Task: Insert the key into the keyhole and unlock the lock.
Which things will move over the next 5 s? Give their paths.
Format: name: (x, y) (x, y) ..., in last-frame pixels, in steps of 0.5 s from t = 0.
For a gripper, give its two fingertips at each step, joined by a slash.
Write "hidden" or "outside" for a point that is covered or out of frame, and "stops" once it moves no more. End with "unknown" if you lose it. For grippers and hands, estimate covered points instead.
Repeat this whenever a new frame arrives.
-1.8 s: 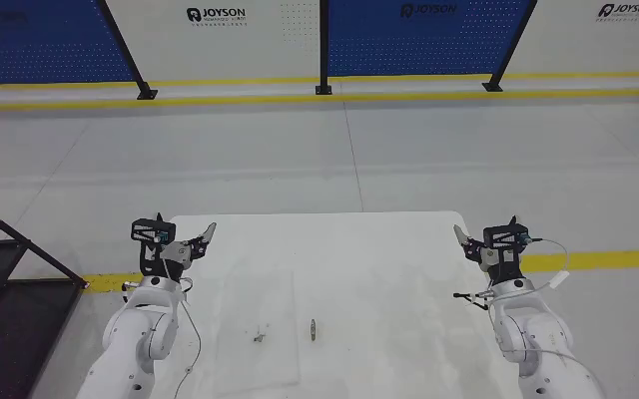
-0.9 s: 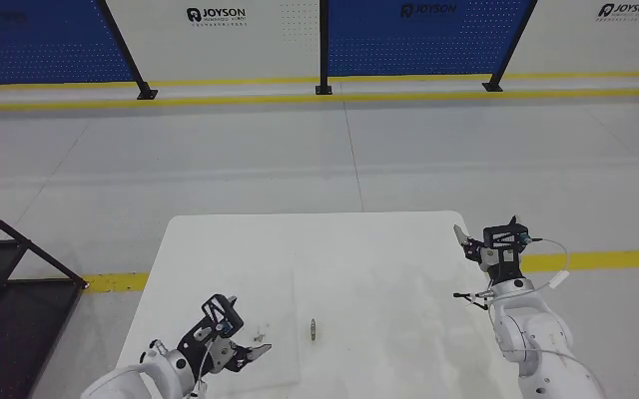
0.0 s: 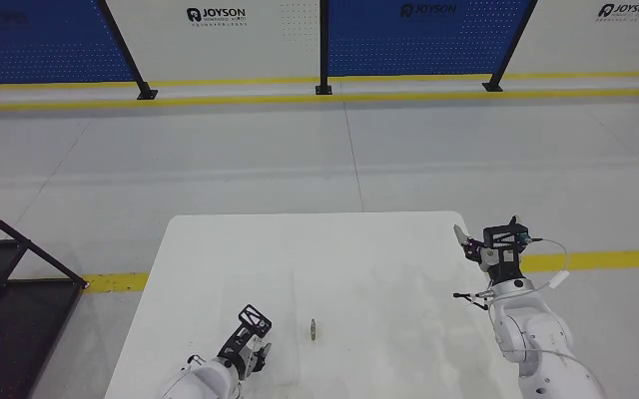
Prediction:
small silver key: (260, 338) (260, 338) hidden hidden hidden hidden hidden (246, 273) (243, 266) stops
robot's left gripper: (249, 329)/(273, 349) (252, 328)/(270, 342) (259, 331)/(265, 336) (262, 331)/(262, 331) (259, 329)/(259, 329) (254, 333)/(255, 334) (251, 312)/(251, 312) (246, 262)/(247, 262) (241, 263)/(241, 264) stops
robot's right gripper: (453, 229)/(517, 222) (453, 229)/(517, 222) (453, 229)/(517, 222) (453, 229)/(517, 222) (453, 229)/(517, 222) (453, 229)/(517, 222) (453, 229)/(517, 222) (451, 229)/(515, 222) (362, 317)/(411, 273) (308, 373)/(344, 318) (299, 354)/(338, 312)

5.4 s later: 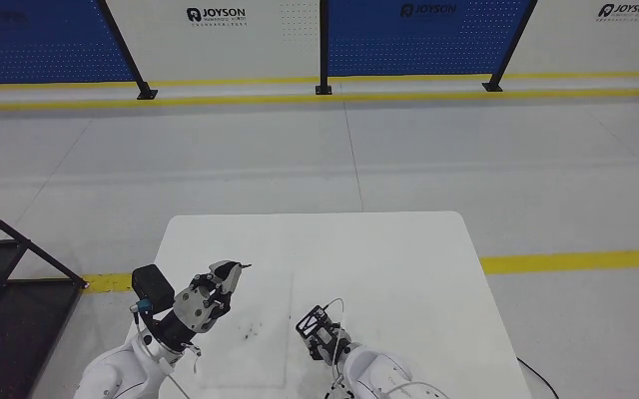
small silver key: (243, 266) (243, 266) (249, 267) (254, 267) (264, 273) (280, 285) (295, 294) (305, 294) (310, 287) stops
robot's left gripper: (241, 263)/(241, 264) (241, 263)/(241, 264) (244, 260)/(245, 261) (246, 264)/(246, 265) (255, 274)/(256, 275) (271, 295)/(271, 295) (288, 291)/(288, 291) (295, 291)/(296, 292) (300, 285)/(300, 285) stops
robot's right gripper: (300, 342)/(326, 318) (309, 327)/(311, 325) (321, 292)/(322, 291) (333, 287)/(334, 287) (331, 278)/(331, 277) stops

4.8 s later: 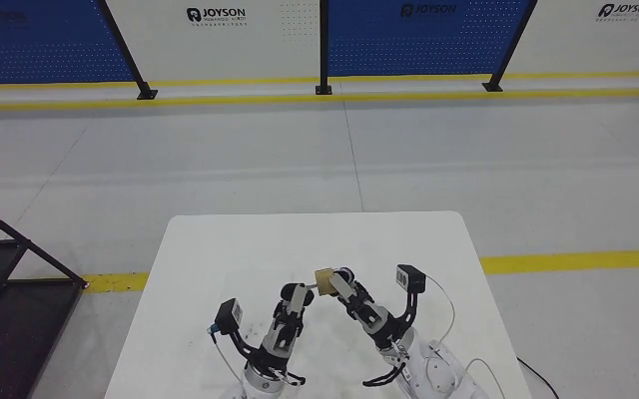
small silver key: (312, 286) (313, 287) (312, 288) (312, 289) (309, 291) (307, 292) (305, 292) (303, 292) (303, 291) (302, 296) (302, 297)
brass padlock: (329, 280) (326, 282) (328, 281) (327, 282) (324, 284) (321, 285) (320, 287) (319, 288) stops
robot's left gripper: (303, 284)/(303, 284) (306, 282)/(307, 287) (291, 277)/(294, 289) (275, 282)/(274, 292) (283, 286)/(282, 291) (293, 293)/(293, 299) (299, 296)/(299, 297) (299, 296)/(299, 297) (290, 289)/(292, 303) (292, 290)/(293, 300) (293, 294)/(293, 295)
robot's right gripper: (329, 275)/(329, 275) (325, 278)/(325, 277) (330, 275)/(330, 275) (327, 278)/(327, 277) (324, 280)/(324, 279) (321, 280)/(321, 280) (318, 282)/(318, 282) (317, 284)/(317, 283) (320, 282)/(320, 282) (317, 285)/(317, 285) (314, 287)/(314, 287)

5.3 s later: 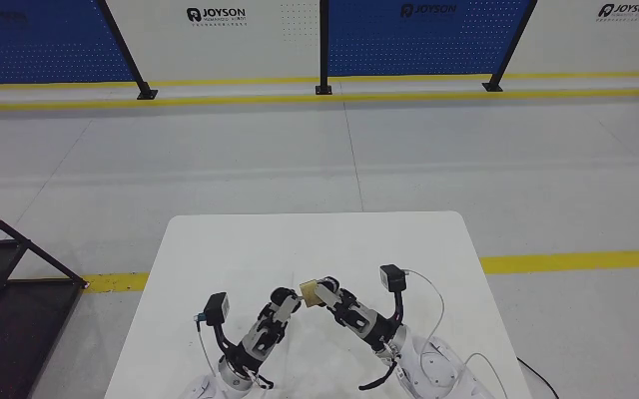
robot's left gripper: (293, 290)/(294, 300) (295, 295)/(295, 296) (297, 296)/(297, 296) (300, 297)/(300, 298) (302, 301)/(303, 302) (301, 302)/(301, 302) (298, 296)/(299, 296) (297, 294)/(299, 297) (289, 296)/(293, 302) (293, 300)/(297, 308) (293, 293)/(300, 306)

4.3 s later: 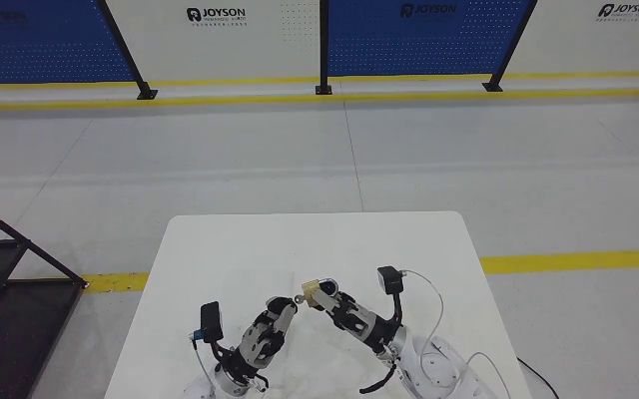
robot's left gripper: (291, 298)/(295, 308) (296, 297)/(301, 308) (291, 293)/(298, 307) (293, 292)/(298, 303) (297, 298)/(297, 299) (298, 299)/(298, 299) (299, 300)/(299, 300) (301, 303)/(301, 303) (301, 302)/(301, 303) (297, 300)/(299, 302) (224, 272)/(256, 314)
robot's right gripper: (312, 292)/(312, 291) (312, 293)/(312, 292) (312, 293)/(313, 292) (310, 295)/(311, 294) (309, 297)/(310, 295) (310, 296)/(310, 295) (310, 296)/(311, 294) (310, 296)/(310, 295) (309, 296)/(310, 295) (310, 296)/(310, 294) (300, 301)/(302, 300)

